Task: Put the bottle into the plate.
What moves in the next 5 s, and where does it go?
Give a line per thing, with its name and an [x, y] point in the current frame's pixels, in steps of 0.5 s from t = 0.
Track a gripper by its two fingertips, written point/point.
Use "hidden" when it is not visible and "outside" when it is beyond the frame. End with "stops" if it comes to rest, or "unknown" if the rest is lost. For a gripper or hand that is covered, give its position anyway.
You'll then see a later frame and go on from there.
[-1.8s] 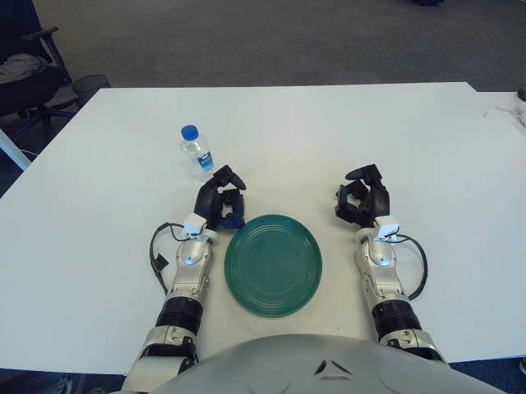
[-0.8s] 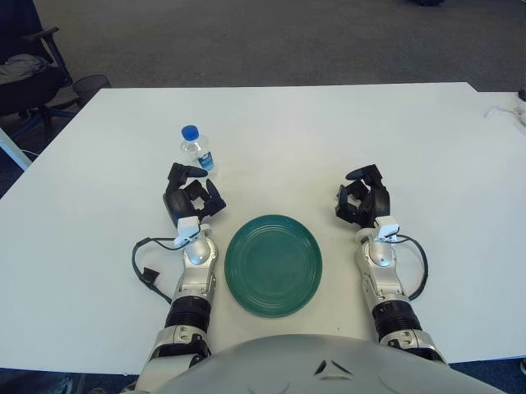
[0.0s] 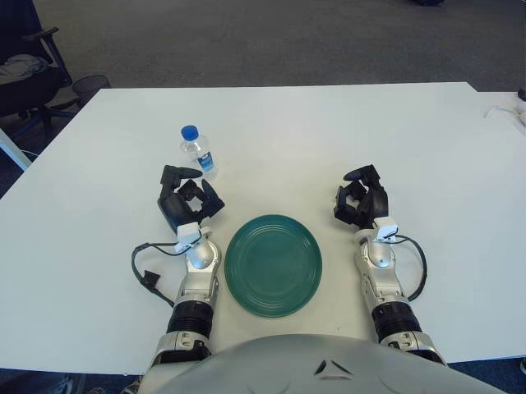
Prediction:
left gripper: [203, 180]/[202, 174] [198, 179]/[197, 174] [195, 176]/[193, 172] [192, 174]/[188, 170] [190, 172]/[184, 169] [190, 172]/[184, 170] [196, 169]/[184, 166] [211, 164]/[173, 155] [225, 161]/[159, 146] [228, 161]/[158, 146] [218, 161]/[149, 153]

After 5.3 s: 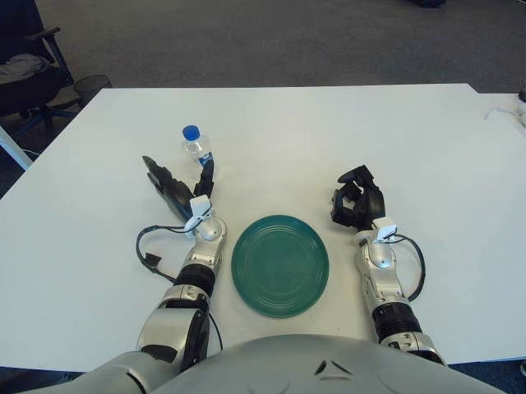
left gripper: [211, 161]/[143, 157] [199, 160]/[132, 160] [187, 159]/[121, 163] [174, 158]/[110, 166] [176, 158]/[114, 161] [172, 161]/[113, 155] [158, 164]/[96, 162] [165, 165]/[109, 157] [173, 166]/[122, 152] [201, 186]/[166, 149] [202, 202]/[175, 154]

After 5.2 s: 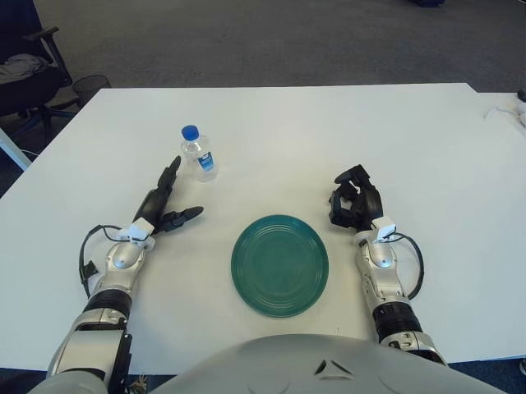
clear plastic bottle with blue cap: [198, 154] [198, 154] [198, 154] [198, 154] [198, 154] [200, 154] [205, 152] [215, 150] [222, 148] stops
left gripper: [203, 209]/[179, 156] [200, 205]/[169, 155] [204, 193]/[167, 149] [208, 186]/[167, 146] [213, 187]/[173, 145] [218, 187]/[181, 144] [224, 183]/[188, 141] [232, 176]/[197, 138] [239, 169]/[203, 134] [236, 166]/[200, 134] [233, 163]/[197, 133]

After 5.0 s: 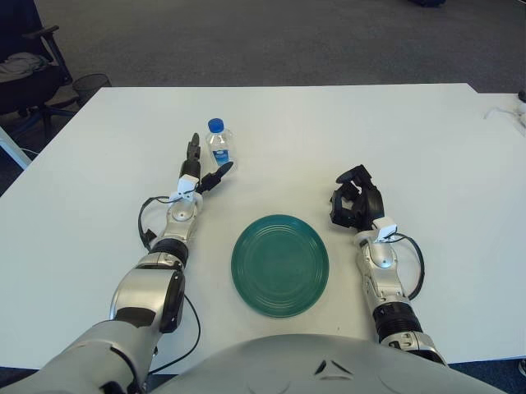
clear plastic bottle with blue cap: [221, 147] [225, 146] [232, 145] [237, 144] [240, 144] [244, 143] [248, 143] stops
left gripper: [233, 163]/[196, 133] [240, 163]/[207, 132] [248, 164]/[217, 131] [254, 164]/[223, 130] [257, 162]/[226, 129] [261, 159]/[230, 127] [265, 156]/[235, 127] [263, 154]/[237, 129] [261, 152]/[239, 131] [260, 150]/[241, 133] [261, 151]/[243, 133]

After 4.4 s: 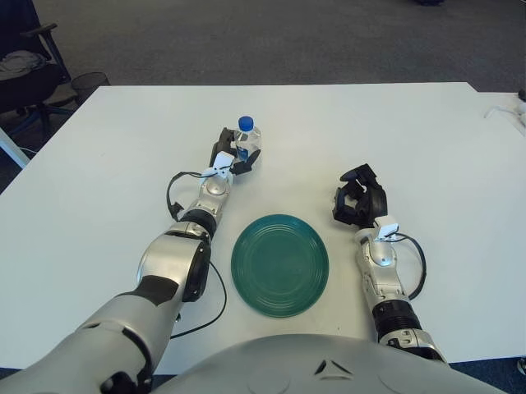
clear plastic bottle with blue cap: [248, 144] [249, 145] [251, 146] [251, 142] [252, 132] [249, 123] [262, 153] [274, 187] [280, 218] [278, 233] [273, 236]
green plate: [280, 266] [280, 266] [280, 266] [280, 266] [280, 266] [280, 266] [280, 266] [280, 266] [280, 266] [279, 262] [275, 253]
left gripper: [260, 150]/[241, 133] [261, 151]/[242, 133] [261, 152]/[244, 134] [262, 148]/[246, 129] [262, 140]/[248, 116] [258, 135]/[249, 101] [268, 170]/[274, 136] [273, 209]/[290, 176] [271, 239]/[299, 210] [261, 246]/[297, 226] [253, 241]/[291, 225]

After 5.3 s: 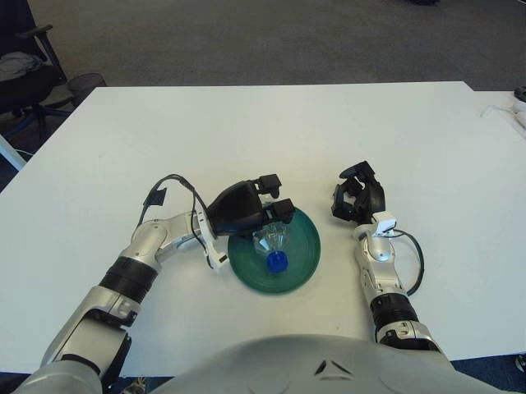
clear plastic bottle with blue cap: [270, 235] [270, 240] [269, 241] [274, 241] [282, 240] [284, 247] [289, 259] stops
left gripper: [250, 239]/[288, 222] [255, 242]/[290, 230] [256, 244]/[291, 233] [258, 244]/[299, 231] [260, 246]/[313, 220] [262, 253]/[319, 213] [262, 251]/[317, 211] [259, 245]/[313, 204] [250, 227]/[299, 176] [249, 181]/[270, 103] [215, 143]/[214, 81]

